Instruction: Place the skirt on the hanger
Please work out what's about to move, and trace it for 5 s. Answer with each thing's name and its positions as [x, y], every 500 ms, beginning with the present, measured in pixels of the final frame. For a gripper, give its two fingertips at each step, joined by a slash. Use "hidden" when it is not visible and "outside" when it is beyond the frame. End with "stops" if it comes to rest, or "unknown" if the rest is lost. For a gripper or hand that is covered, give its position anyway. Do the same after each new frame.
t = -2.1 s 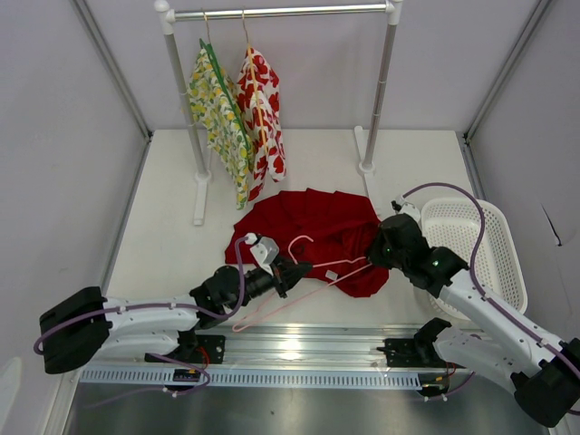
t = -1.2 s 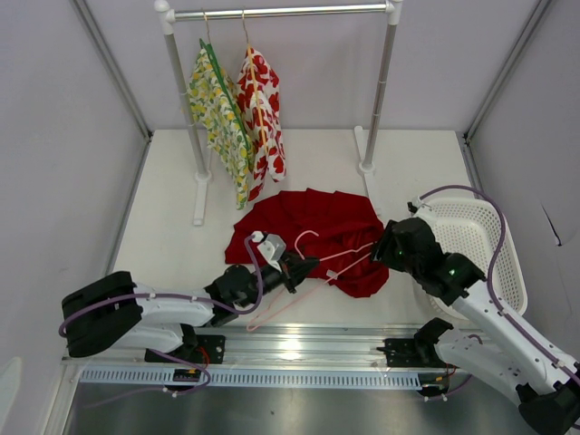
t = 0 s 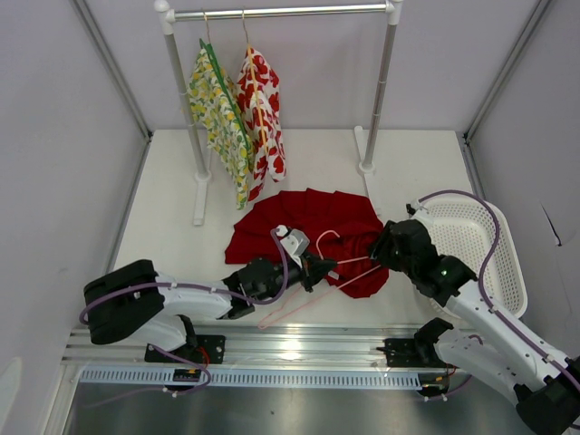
pink wire hanger: [327, 279] [332, 278] [338, 275] [343, 275] [345, 274] stops
robot's left gripper: [337, 262]/[337, 262] [343, 259]/[343, 260] [351, 257]/[351, 257] [354, 258]/[354, 258] [356, 260]/[356, 260] [359, 260]/[359, 260] [360, 259]/[360, 259] [349, 251]/[356, 258] [318, 245]/[329, 252] [273, 259]/[287, 263] [277, 255]/[292, 259]
robot's right gripper: [369, 247]/[380, 251] [368, 248]/[379, 252] [371, 246]/[385, 251] [359, 233]/[372, 234] [339, 238]/[354, 237] [338, 232]/[350, 232] [343, 232]/[343, 232] stops

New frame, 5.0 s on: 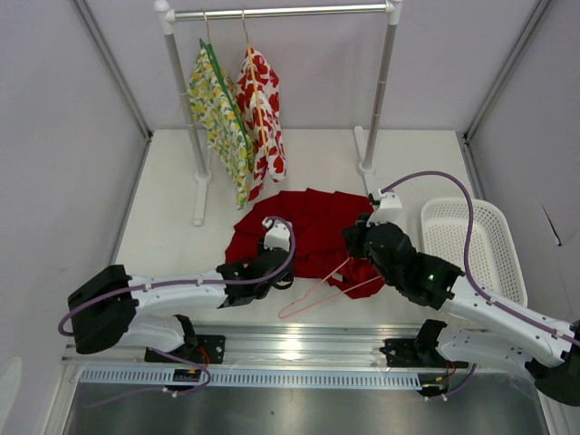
pink wire hanger: [348, 275] [348, 275] [347, 271] [345, 260] [343, 252] [343, 245] stops
robot's left gripper: [276, 255]/[291, 259] [288, 244]/[302, 248] [290, 243]/[290, 243] [286, 259]/[286, 259] [272, 270]/[272, 270] [266, 273]/[266, 273] [265, 264]/[274, 266] [273, 263]/[283, 267] [288, 268]/[296, 273] [288, 269]/[296, 273] [287, 273]/[295, 277]
robot's right gripper: [345, 229]/[345, 229] [345, 228]/[345, 228] [346, 227]/[346, 227] [356, 214]/[356, 214] [359, 205]/[359, 205] [360, 196]/[360, 196] stops

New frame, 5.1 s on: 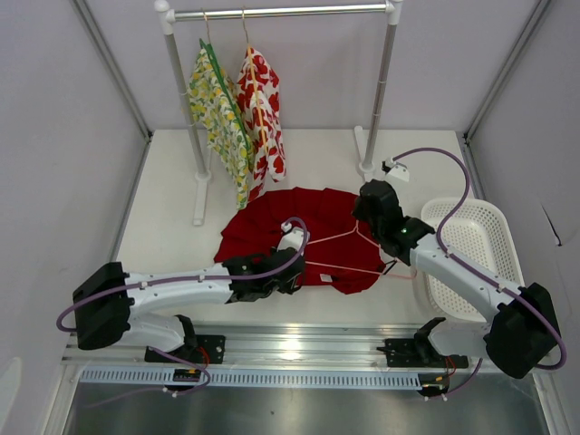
robot's left gripper: [286, 273]/[295, 277] [289, 271]/[296, 275] [290, 269]/[290, 269] [280, 256]/[280, 256] [277, 257]/[277, 257] [287, 271]/[296, 275] [281, 274]/[292, 280] [284, 276]/[294, 282] [284, 279]/[293, 285] [284, 278]/[292, 283] [287, 279]/[288, 279]

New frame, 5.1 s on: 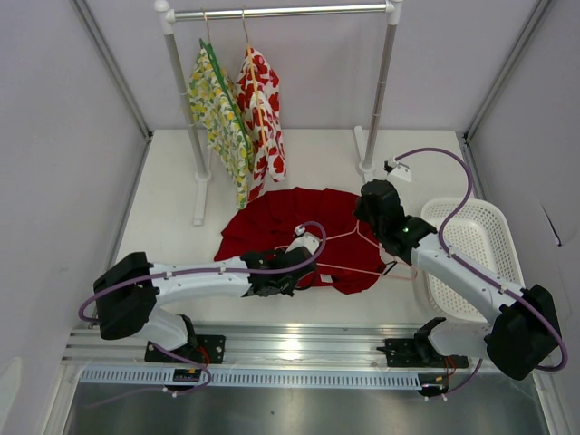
red skirt: [301, 239] [302, 238] [304, 237] [308, 235] [311, 234] [312, 234] [312, 233] [314, 232] stops
robot's left gripper: [287, 279]/[288, 279] [287, 268]/[287, 268] [283, 258]/[283, 258] [276, 251]/[276, 251] [274, 247]/[274, 247] [276, 246]/[276, 246] [277, 246]/[277, 246] [279, 248]/[279, 248] [279, 250]/[279, 250] [279, 248]/[279, 248] [269, 241]/[269, 241]

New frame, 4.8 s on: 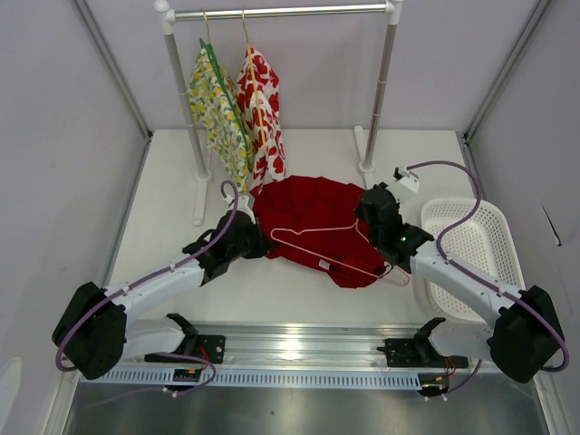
robot's left gripper: [271, 243]/[271, 243] [268, 240]/[268, 240] [269, 238]/[269, 238] [270, 236]/[270, 236] [271, 234]/[271, 234] [276, 234]/[276, 234] [288, 234]/[288, 234] [292, 233]/[292, 233] [297, 230]/[297, 230] [298, 220]/[298, 220] [300, 218]/[300, 218]
robot's right gripper: [364, 197]/[364, 197] [367, 200]/[367, 200] [367, 199]/[367, 199] [366, 200]/[366, 200] [364, 201]/[364, 201] [362, 202]/[362, 202] [363, 200]/[363, 200] [366, 199]/[366, 199] [373, 199]/[373, 199] [382, 198]/[382, 198] [386, 198]/[386, 198]

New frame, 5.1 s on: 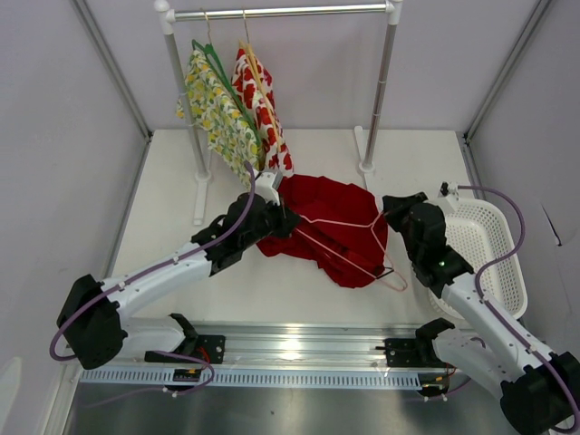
red skirt: [319, 227] [319, 227] [318, 228] [317, 229] [330, 229] [329, 229] [323, 228] [316, 231] [303, 235] [315, 233] [315, 236]
pink wire hanger: [355, 241] [357, 235] [359, 228] [366, 199] [370, 175] [361, 165] [353, 162] [344, 162] [339, 162] [343, 164] [342, 168]
robot's left gripper: [300, 218]/[300, 218] [299, 216]/[299, 216] [308, 206]/[308, 206] [317, 203]/[317, 203] [316, 171]/[316, 171] [309, 171]/[314, 174] [301, 172]/[314, 181] [296, 171]/[312, 187] [284, 159]/[307, 183] [289, 180]/[312, 206] [268, 187]/[295, 214]
robot's right gripper: [387, 198]/[387, 198] [392, 197]/[392, 197] [388, 181]/[388, 181] [388, 152]/[388, 152] [396, 112]/[396, 112] [369, 100]/[369, 100] [356, 101]/[356, 101] [351, 96]/[351, 96] [349, 93]/[349, 93] [346, 98]/[346, 98] [341, 105]/[341, 105]

